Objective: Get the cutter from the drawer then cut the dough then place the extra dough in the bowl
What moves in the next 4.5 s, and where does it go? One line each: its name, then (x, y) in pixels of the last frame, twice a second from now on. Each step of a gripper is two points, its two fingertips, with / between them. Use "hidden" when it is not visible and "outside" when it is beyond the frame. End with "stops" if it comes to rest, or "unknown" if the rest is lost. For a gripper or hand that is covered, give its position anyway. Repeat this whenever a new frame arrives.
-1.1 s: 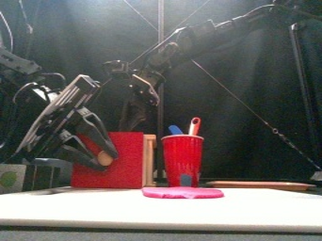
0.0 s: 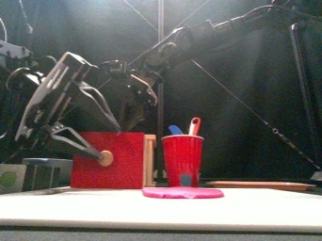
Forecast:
metal round cutter with handle: hidden hidden hidden hidden hidden hidden hidden hidden (137, 100) (195, 93)
left gripper: (120, 132)/(101, 157) (111, 107)/(99, 124) (103, 82)/(96, 91) (93, 65)/(91, 68) (83, 72)/(81, 75) (79, 78)/(77, 82) (77, 82)/(75, 87) (76, 85)/(75, 89) (77, 86)/(75, 90) (78, 88)/(76, 92)
right gripper: (121, 134)/(125, 135) (115, 125)/(118, 125) (108, 115)/(112, 116) (105, 107)/(109, 108) (111, 125)/(116, 125) (113, 142)/(119, 142) (114, 147)/(119, 147) (115, 133)/(119, 134) (134, 80)/(138, 80) (186, 71)/(191, 70)

